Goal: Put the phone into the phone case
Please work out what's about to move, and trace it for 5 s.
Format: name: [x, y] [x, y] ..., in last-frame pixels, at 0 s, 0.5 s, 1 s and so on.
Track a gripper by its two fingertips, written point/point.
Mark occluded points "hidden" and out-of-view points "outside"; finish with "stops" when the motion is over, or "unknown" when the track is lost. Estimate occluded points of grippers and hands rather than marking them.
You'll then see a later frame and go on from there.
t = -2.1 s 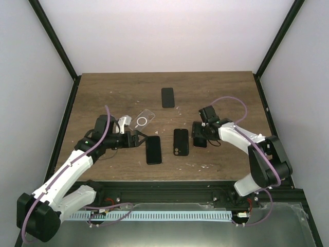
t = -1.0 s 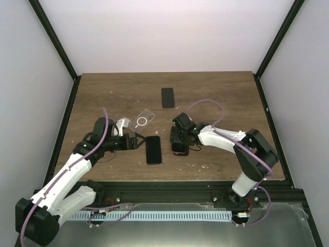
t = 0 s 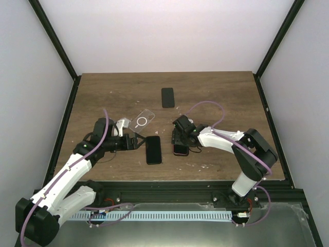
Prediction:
pink-edged phone: [180, 142] [180, 142] [180, 142] [180, 142] [179, 141] [177, 142] [178, 142] [175, 145] stops
black phone case: [181, 142] [181, 142] [181, 142] [181, 142] [179, 142] [177, 142] [178, 142] [175, 145] stops
robot's left gripper: [133, 141]/[145, 139] [133, 141]/[145, 140] [140, 142]/[148, 139] [156, 139]/[162, 137] [167, 139]/[171, 138] [171, 139]/[172, 139] [171, 140]/[173, 140] [169, 143]/[171, 142] [166, 146]/[170, 144] [169, 143]/[170, 143] [167, 144]/[170, 143]
robot's right gripper: [174, 139]/[187, 141] [172, 138]/[188, 140] [183, 135]/[193, 137] [185, 139]/[190, 140] [182, 140]/[186, 141] [180, 140]/[184, 142] [181, 141]/[186, 142] [179, 141]/[183, 142] [179, 144]/[184, 145] stops

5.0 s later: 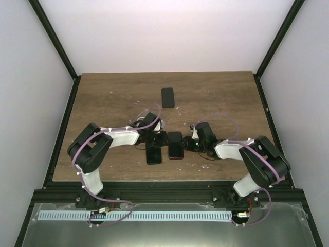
pink-edged phone: [175, 145] [175, 145] [173, 145] [171, 145] [168, 144] [167, 144] [168, 143] [166, 132] [162, 136] [162, 139] [162, 135]
black phone case: [175, 145] [175, 145] [173, 146] [171, 145] [168, 145] [167, 145] [168, 143] [166, 133] [162, 136] [162, 139] [162, 135]
robot's left gripper: [167, 144]/[171, 143] [167, 147]/[169, 146] [166, 147]/[166, 147] [163, 147]/[164, 147] [160, 146]/[161, 146] [160, 145]/[161, 145] [159, 143]/[165, 141] [149, 126]/[157, 125] [157, 129]/[157, 129] [157, 130]/[157, 130] [156, 134]/[156, 133]
robot's right gripper: [179, 144]/[183, 144] [177, 144]/[182, 146] [176, 144]/[180, 146] [174, 142]/[177, 145] [171, 141]/[174, 144] [170, 145]/[172, 146] [172, 145]/[173, 145] [171, 135]/[172, 135] [169, 138]/[168, 138] [167, 138]/[166, 138] [167, 135]/[167, 135]

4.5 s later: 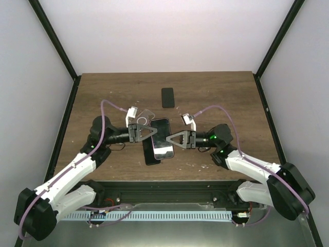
pink-edged phone: [162, 139] [162, 134] [163, 130] [162, 131] [162, 135] [162, 139] [161, 139] [162, 138] [163, 135] [163, 136] [163, 139]
black phone case: [162, 139] [162, 134] [163, 130] [162, 131] [162, 136] [162, 139] [161, 139] [162, 138] [163, 135] [163, 136] [163, 139]
robot's left gripper: [157, 131]/[157, 130] [156, 135]/[156, 134] [156, 141]/[156, 141] [156, 140]/[157, 140] [152, 130]/[154, 130] [153, 128]/[153, 128] [155, 132]/[157, 132] [158, 131]/[158, 130] [158, 128]/[158, 128] [158, 128]/[158, 128] [158, 133]/[158, 133]
robot's right gripper: [166, 139]/[166, 138] [167, 134]/[167, 134] [167, 128]/[167, 128] [167, 129]/[167, 129] [166, 138]/[166, 137] [166, 140]/[166, 139] [165, 139]/[165, 139] [165, 142]/[165, 142] [170, 150]/[170, 150] [172, 150]/[172, 150] [167, 140]/[167, 141]

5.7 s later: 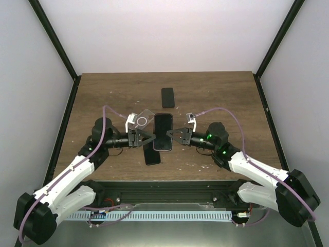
pink-edged phone: [163, 132] [165, 128] [165, 126] [164, 126] [165, 133] [169, 142] [173, 148] [174, 151] stops
black phone case: [163, 132] [165, 128] [165, 126] [164, 126] [165, 133] [169, 142] [173, 148] [174, 151] stops
robot's left gripper: [154, 138]/[156, 137] [154, 142]/[156, 140] [156, 142]/[156, 141] [155, 141]/[156, 141] [151, 141]/[155, 139] [142, 137]/[153, 136] [135, 139]/[148, 139] [134, 141]/[148, 140] [131, 134]/[145, 131] [132, 141]/[145, 137] [133, 144]/[145, 141]
robot's right gripper: [168, 132]/[168, 132] [169, 127]/[169, 128] [168, 127]/[169, 127] [168, 127]/[169, 127] [169, 131]/[170, 131] [174, 141]/[175, 141] [175, 149]/[176, 149] [176, 145]/[184, 147] [174, 122]/[189, 125] [170, 107]/[186, 110] [161, 101]/[177, 101]

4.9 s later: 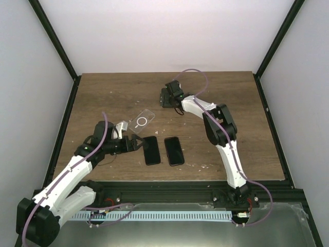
clear case with white ring: [142, 121] [142, 121] [142, 121] [142, 121] [142, 121] [146, 123] [151, 127] [152, 127] [157, 125] [164, 118] [163, 119]
dark grey phone: [168, 98] [168, 98] [170, 100] [178, 112] [183, 122] [183, 124] [184, 124] [185, 125] [187, 126] [190, 126] [193, 124]
robot's left gripper: [133, 144]/[145, 141] [134, 145]/[146, 142] [131, 137]/[144, 133] [125, 124]/[136, 118] [132, 117]/[142, 113] [144, 113]/[151, 109] [148, 116]/[155, 112] [135, 127]/[141, 123] [143, 125]/[145, 124] [151, 114]/[151, 114] [149, 113]/[149, 113]
robot's right gripper: [162, 100]/[178, 101] [163, 100]/[177, 100] [165, 103]/[178, 102] [175, 117]/[188, 115] [179, 127]/[192, 125] [177, 125]/[192, 122] [178, 127]/[191, 124] [180, 127]/[192, 124] [182, 129]/[194, 126] [184, 129]/[196, 126] [188, 127]/[202, 124]

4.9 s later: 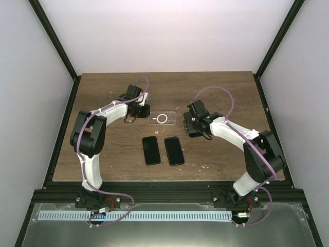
dark grey phone: [193, 125] [194, 123] [185, 120] [174, 118] [164, 116] [164, 117] [166, 120] stops
robot's left gripper: [149, 113]/[149, 113] [154, 109]/[154, 109] [145, 102]/[153, 103] [129, 104]/[140, 98] [135, 108]/[143, 103] [142, 111]/[148, 106] [147, 113]/[152, 109] [150, 116]/[154, 113] [150, 115]/[154, 113] [151, 115]/[155, 112] [154, 115]/[156, 114]
robot's right gripper: [187, 126]/[201, 124] [188, 125]/[202, 122] [180, 121]/[193, 115] [168, 121]/[177, 112] [162, 120]/[168, 110] [163, 126]/[167, 115] [166, 126]/[170, 115] [166, 128]/[171, 116] [168, 112]/[178, 106] [175, 118]/[183, 119] [176, 120]/[181, 121]

